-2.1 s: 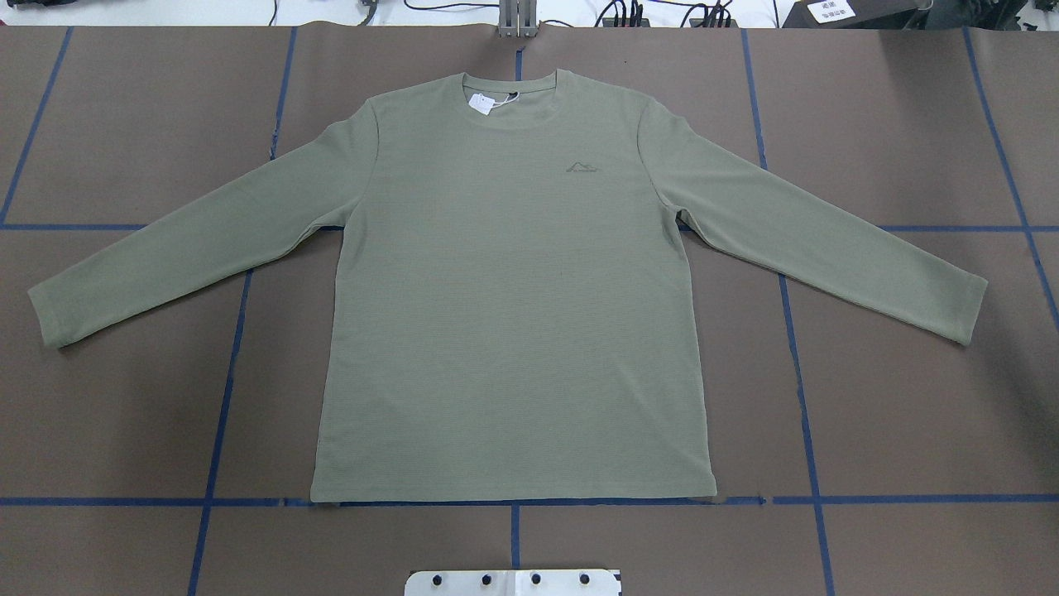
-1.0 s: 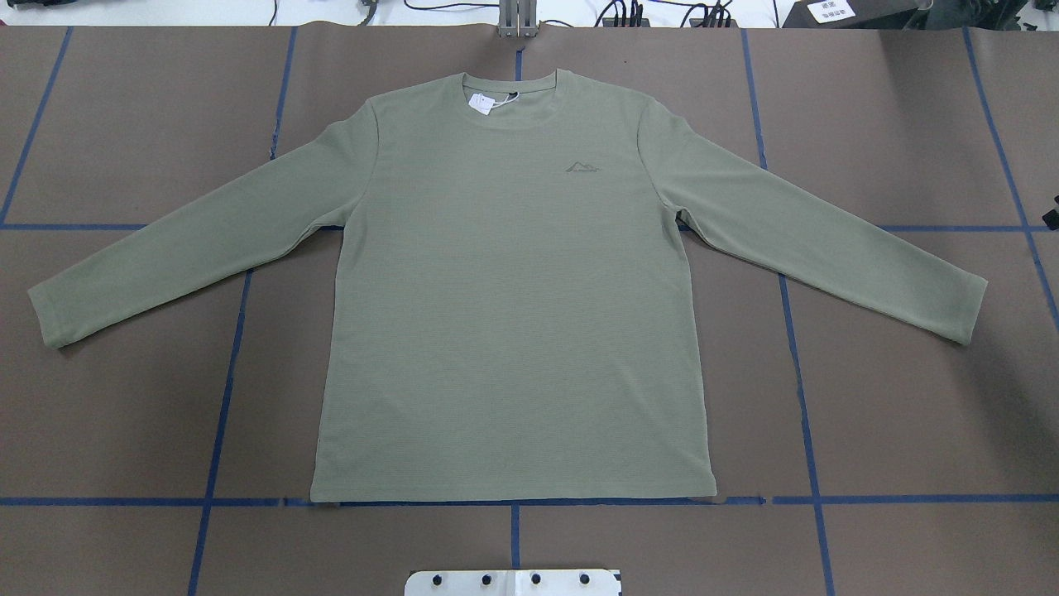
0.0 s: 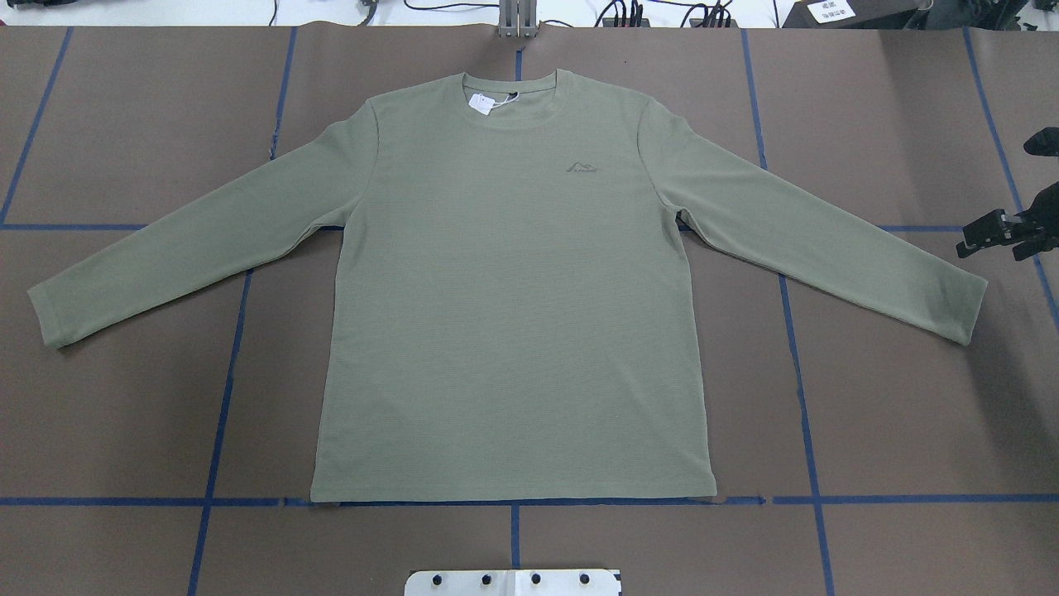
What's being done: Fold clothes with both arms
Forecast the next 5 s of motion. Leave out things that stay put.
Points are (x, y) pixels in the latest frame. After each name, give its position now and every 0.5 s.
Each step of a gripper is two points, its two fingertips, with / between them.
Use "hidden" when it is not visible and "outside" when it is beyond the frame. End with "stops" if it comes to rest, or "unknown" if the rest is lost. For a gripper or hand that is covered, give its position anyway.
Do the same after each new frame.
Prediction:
green long-sleeve shirt: (511, 281) (511, 281) (511, 281) (511, 281) (511, 281) (511, 281) (502, 281) (493, 282) (478, 285) stops
robot's right gripper: (961, 252)/(1015, 254) (957, 268)/(1005, 273) (963, 278)/(1010, 283) (967, 282)/(1000, 287) (973, 287)/(983, 288) (961, 277)/(962, 277) (894, 243)/(895, 244) (703, 176)/(705, 177) (521, 106)/(523, 108) (392, 155)/(394, 156) (350, 181)/(354, 183)

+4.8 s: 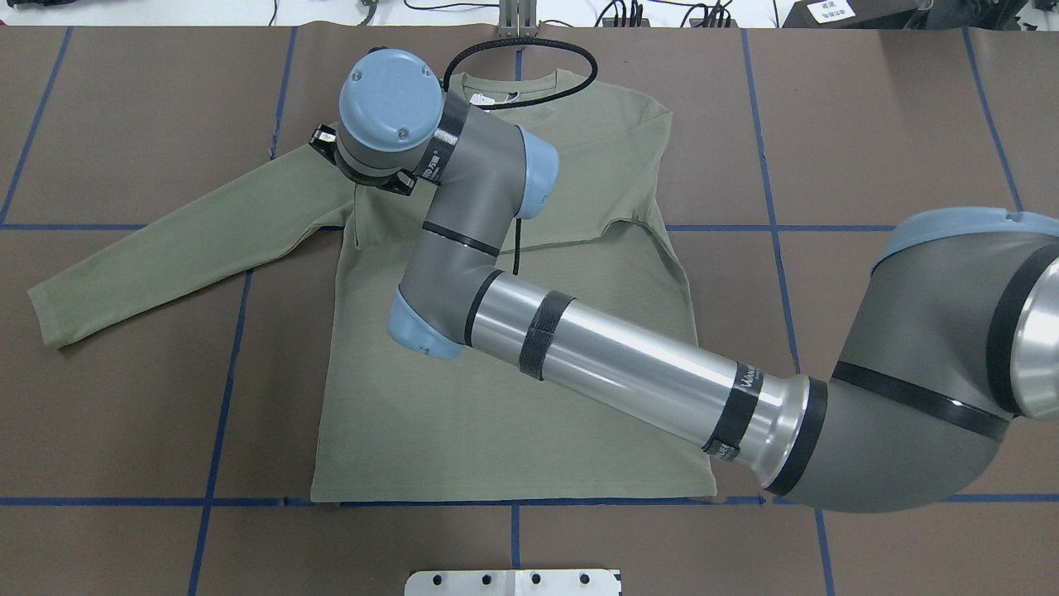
robot's left gripper: outside outside outside outside/(45, 229) (15, 273)/(65, 275) (1, 297)/(47, 298) (20, 280)/(65, 281) (16, 286)/(60, 287) (21, 289)/(58, 290) (35, 291)/(49, 291) (47, 288)/(47, 288)
robot's right gripper: (358, 175)/(359, 176) (337, 174)/(362, 186) (307, 151)/(369, 183) (413, 146)/(475, 181) (585, 142)/(644, 174) (623, 146)/(682, 175) (627, 146)/(686, 176) stops

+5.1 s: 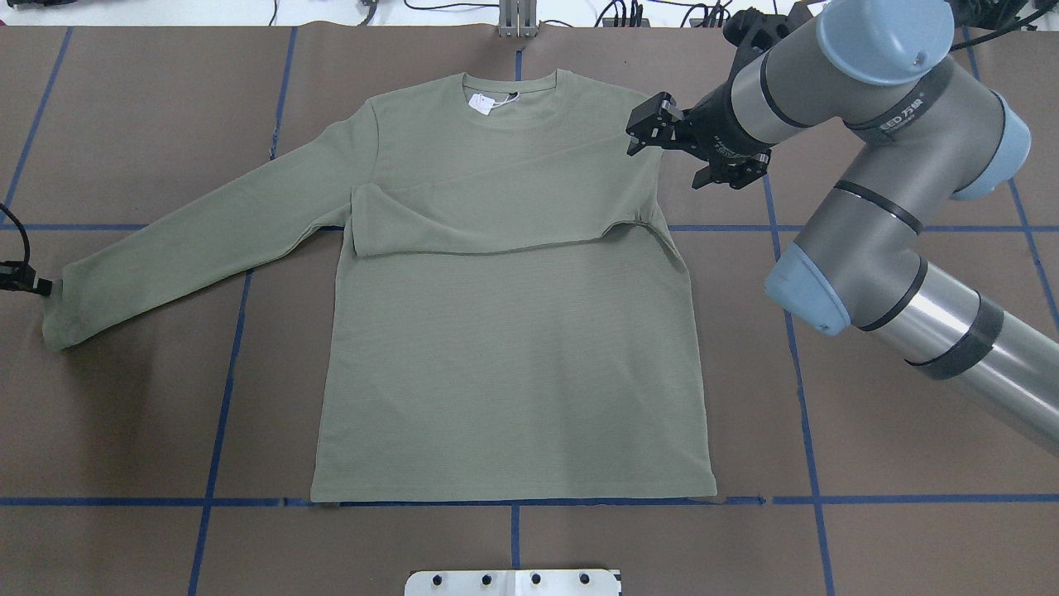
green long-sleeve shirt: (473, 288) (478, 288) (493, 288) (506, 289) stops
robot's left gripper: (49, 289)/(49, 289) (91, 279)/(91, 279) (217, 213)/(218, 213) (432, 156)/(432, 155) (602, 152)/(603, 151) (638, 177)/(639, 176) (644, 182)/(650, 176) (627, 207)/(653, 184) (541, 260)/(567, 240) (477, 287)/(503, 269) (469, 290)/(495, 272)
robot's right gripper: (632, 150)/(692, 180) (645, 155)/(705, 185) (708, 158)/(768, 185) (788, 159)/(849, 182) (805, 161)/(866, 183) (827, 156)/(888, 179) (837, 155)/(899, 177) (809, 176)/(869, 202) (712, 299)/(771, 333) (663, 423)/(720, 460) (674, 459)/(725, 494)

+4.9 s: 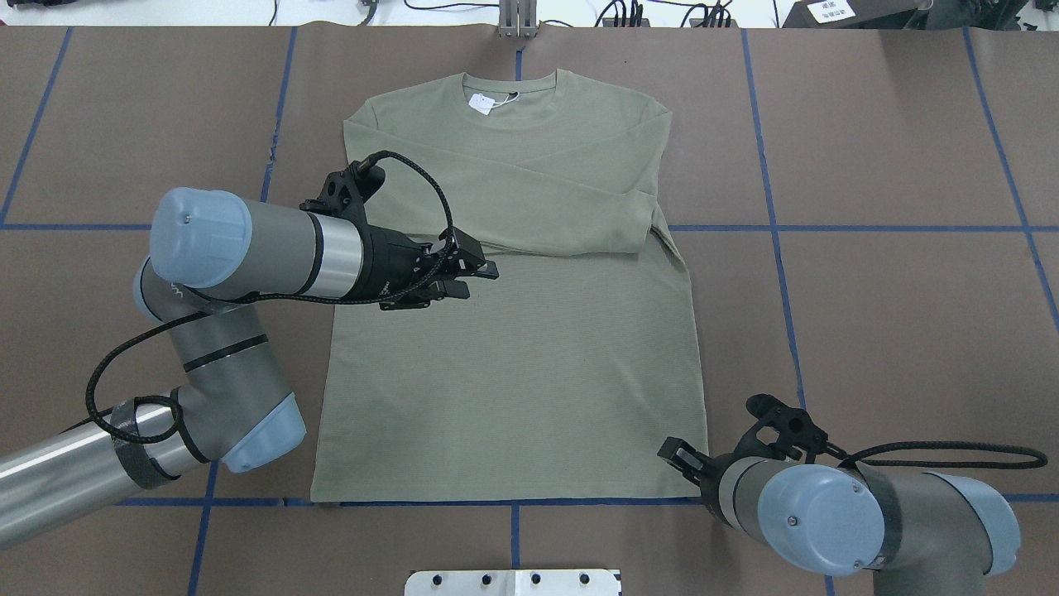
robot's left gripper: (469, 290)/(495, 272) (469, 290)/(495, 272) (468, 290)/(495, 272) (466, 289)/(493, 271) (450, 294)/(476, 275) (344, 360)/(374, 340) (289, 461)/(325, 438) (289, 483)/(323, 462) (300, 496)/(330, 479) (314, 496)/(319, 493) (322, 498)/(324, 497)
robot's right gripper: (673, 458)/(724, 494) (680, 461)/(725, 495) (687, 470)/(723, 497) (694, 481)/(716, 497) (704, 489)/(705, 490) stops

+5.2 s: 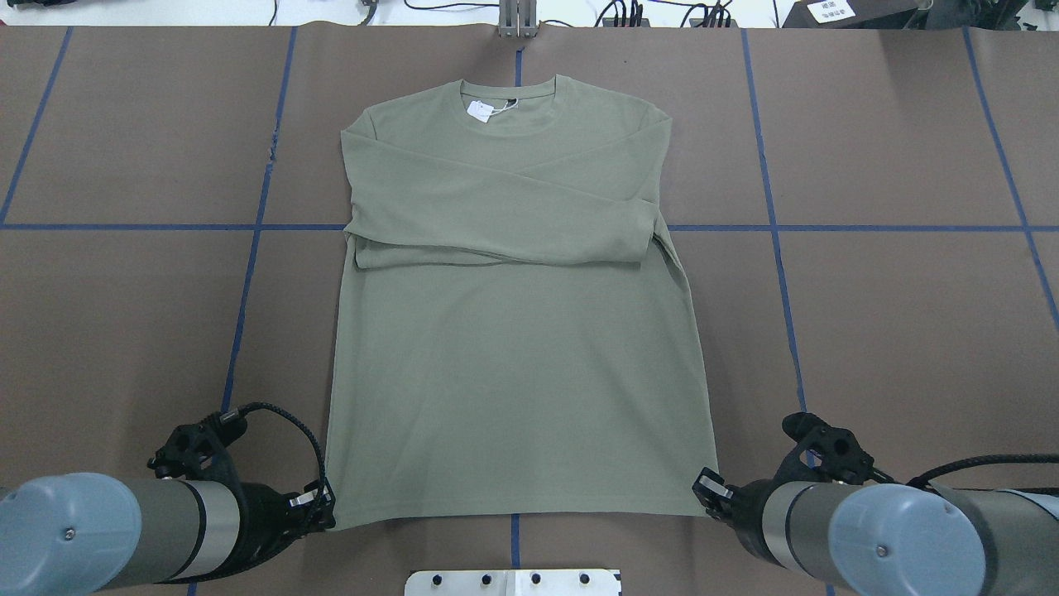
green long-sleeve shirt: (515, 306) (516, 286) (517, 266) (517, 248) (516, 232) (515, 216) stops
robot's left gripper: (327, 517)/(329, 515) (328, 536)/(330, 535) (340, 411)/(341, 410) (310, 255)/(312, 254) (327, 178)/(328, 178) (335, 151)/(337, 150) (330, 151)/(332, 150) (328, 146)/(338, 142) (321, 132)/(337, 126) stops
robot's right gripper: (712, 508)/(714, 509) (738, 492)/(739, 493) (720, 378)/(722, 379) (711, 253)/(712, 254) (690, 153)/(692, 154) (669, 124)/(671, 125) (669, 123)/(670, 124) (664, 120)/(674, 126) (670, 147)/(691, 162) (693, 217)/(721, 244) (686, 241)/(714, 275)

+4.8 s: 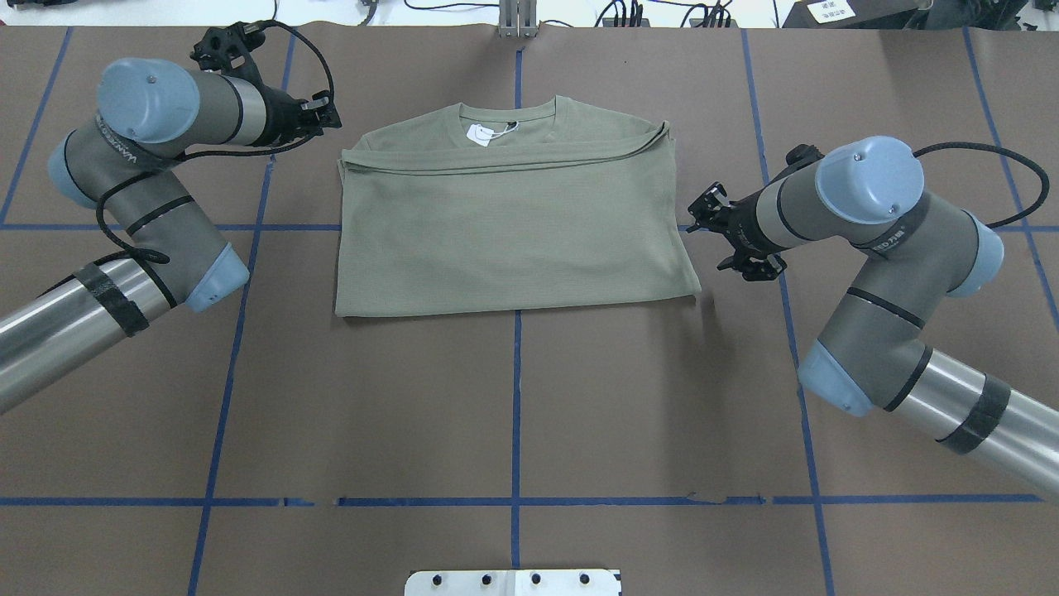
green long-sleeve shirt: (515, 210) (515, 210) (515, 210) (525, 223) (550, 258) (599, 343) (616, 393) stops
robot's left gripper: (322, 129)/(339, 122) (324, 126)/(341, 119) (324, 126)/(341, 119) (324, 126)/(341, 119) (325, 131)/(342, 124) (338, 182)/(356, 170) (373, 247)/(397, 228) (382, 302)/(413, 279) (387, 331)/(418, 311) (386, 339)/(417, 320) (387, 344)/(416, 326)
robot's right gripper: (692, 231)/(719, 264) (677, 259)/(704, 293) (680, 270)/(699, 293) (695, 284)/(696, 286) (719, 369)/(721, 371) (723, 530)/(725, 532) outside (692, 541)/(750, 587) (705, 411)/(756, 465) (691, 368)/(738, 421) (686, 363)/(734, 416)

